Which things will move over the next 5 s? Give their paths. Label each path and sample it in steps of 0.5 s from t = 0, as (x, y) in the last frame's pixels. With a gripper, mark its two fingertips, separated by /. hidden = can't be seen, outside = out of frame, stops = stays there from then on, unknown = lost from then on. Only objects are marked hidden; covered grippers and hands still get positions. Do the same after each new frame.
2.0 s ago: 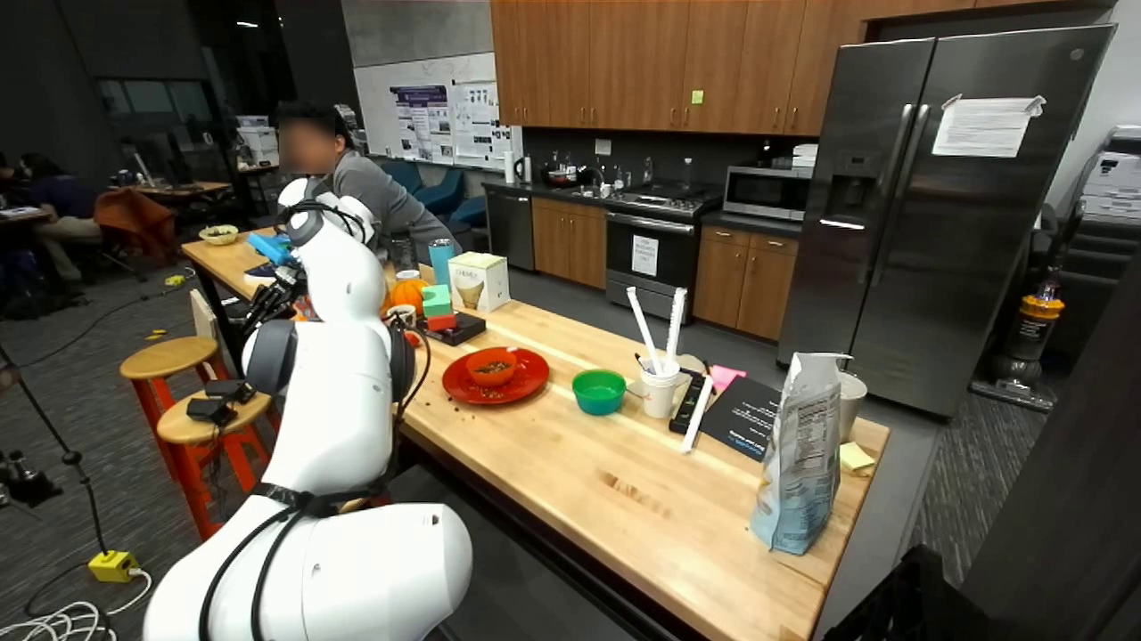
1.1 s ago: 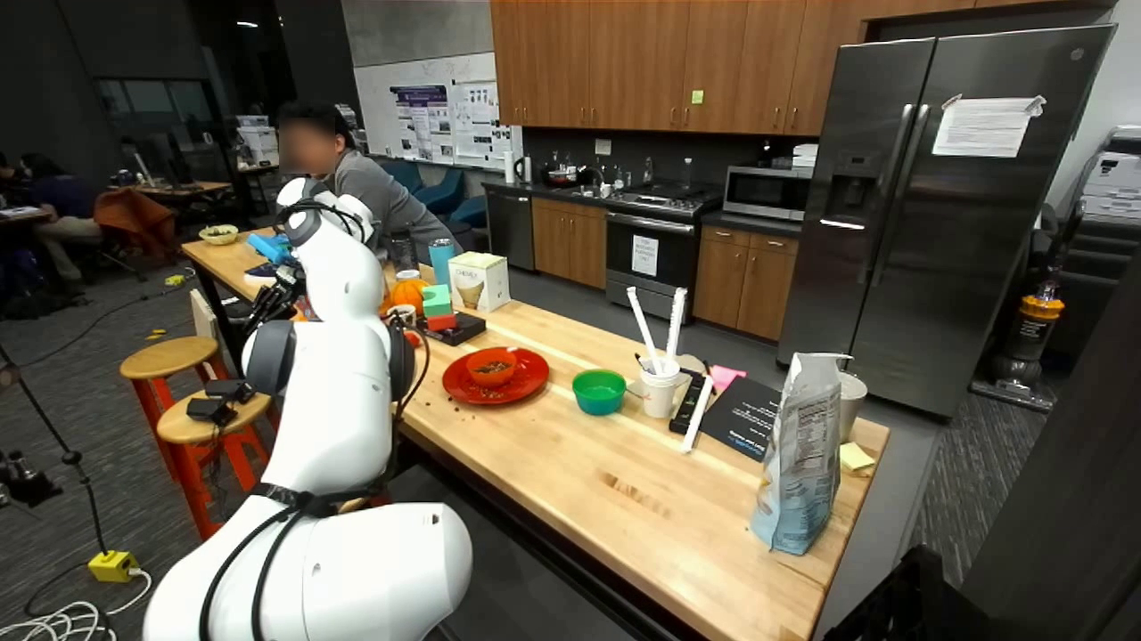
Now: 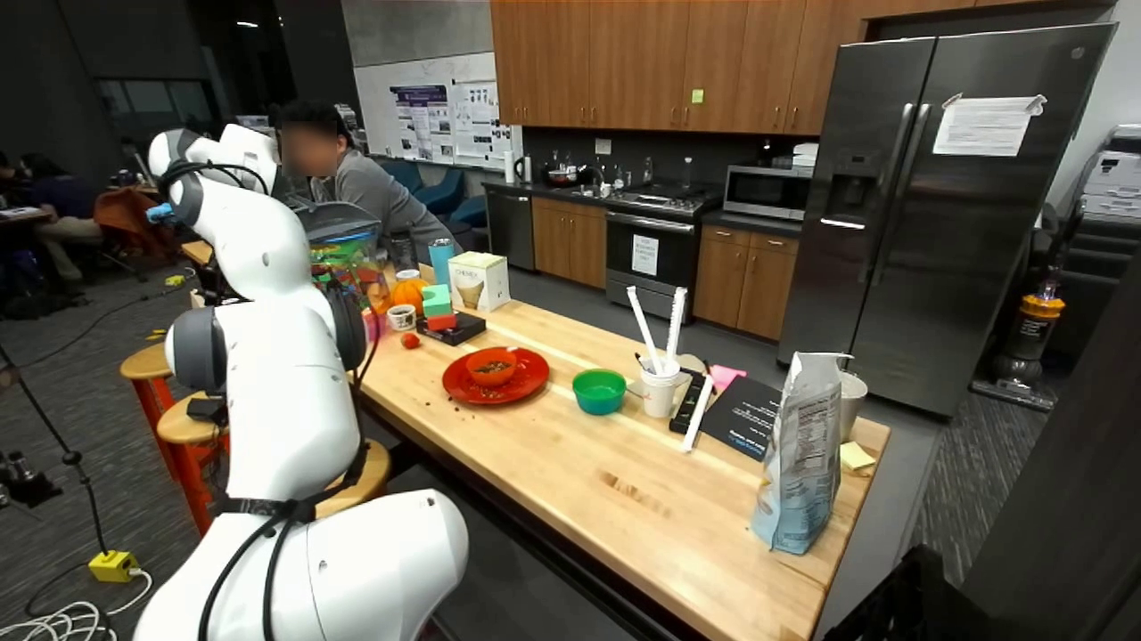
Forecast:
gripper: (213, 306)/(218, 302) (186, 307)/(194, 303) (165, 307)/(175, 303) (205, 310)/(213, 306) (257, 288)/(264, 283) (245, 252)/(253, 246) (241, 234)/(249, 229) (254, 247)/(263, 242) (258, 251)/(267, 247) (323, 234)/(332, 229) (377, 193)/(385, 187)

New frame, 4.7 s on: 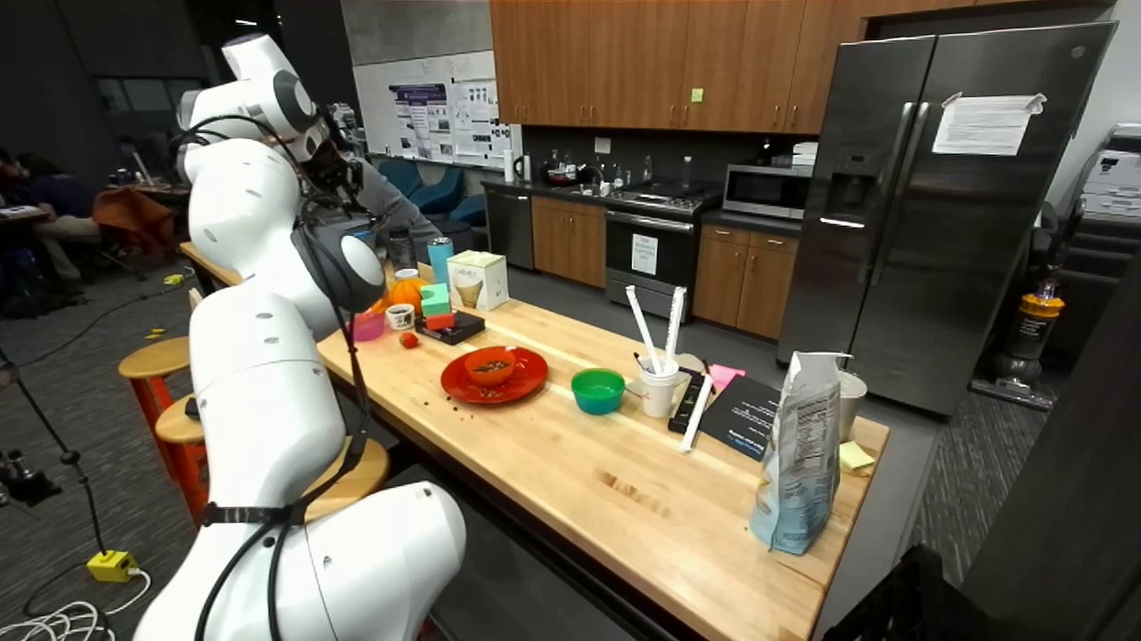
black ladle: hidden hidden (307, 249) (292, 292) (299, 298) (310, 280) (321, 258) (326, 260) (340, 243) (356, 224) (372, 258)
gripper: (352, 217)/(360, 212) (376, 190)/(385, 184) (333, 217)/(344, 213) (315, 277)/(325, 273) (324, 280)/(334, 275) (349, 253)/(359, 247) (356, 238)/(367, 233) (357, 245)/(368, 240) (379, 229)/(389, 223) (391, 208)/(402, 202) (408, 240)/(419, 237)

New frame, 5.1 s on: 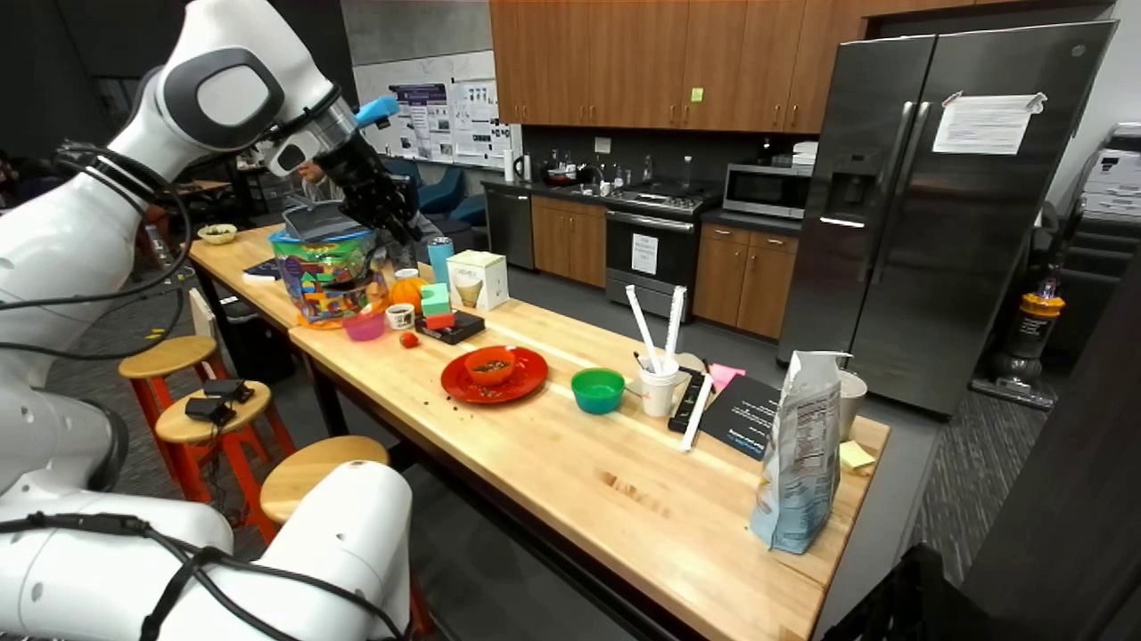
black ladle: (374, 264) (380, 290) (383, 306) (386, 320) (390, 324) (393, 325) (395, 322) (395, 318) (395, 314) (391, 312) (384, 308)
gripper: (412, 246)/(423, 243) (429, 270)/(440, 268) (435, 284)/(446, 282) (437, 300)/(447, 300) (438, 312)/(448, 312) (437, 311)/(448, 311) (437, 311)/(448, 311) (426, 305)/(437, 303) (394, 306)/(406, 302) (392, 307)/(405, 303) (357, 298)/(369, 293)

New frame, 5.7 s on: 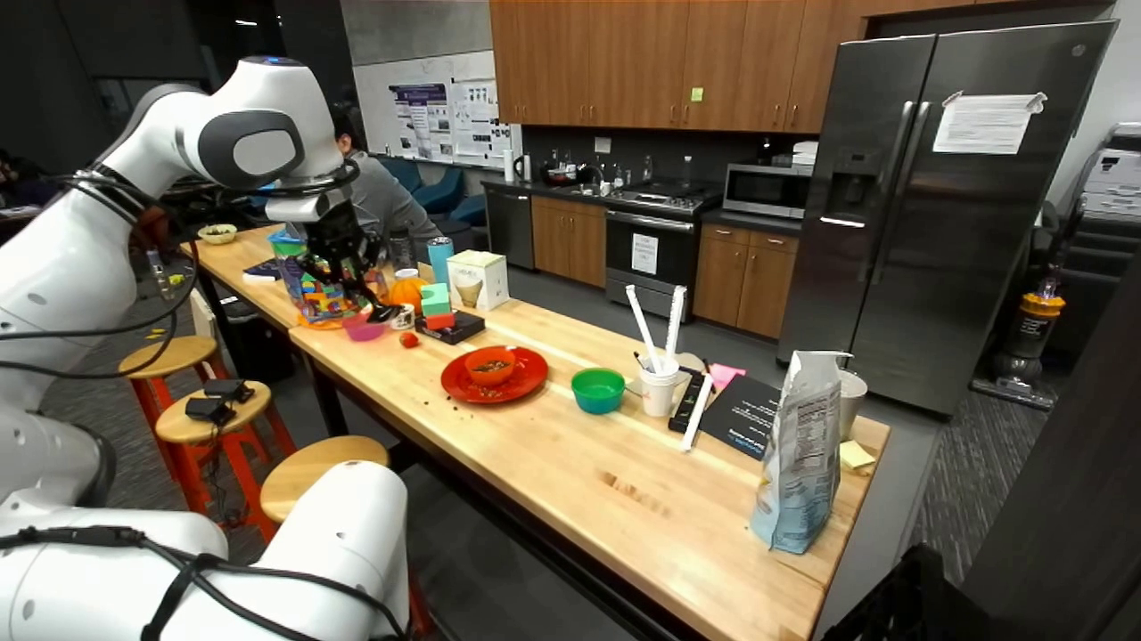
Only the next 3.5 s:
black ladle: (373, 303) (401, 397) (429, 492) (444, 557) (423, 524) stops
gripper: (352, 299)/(365, 294) (364, 305)/(376, 300) (366, 301)/(398, 286) (353, 297)/(397, 275) stops

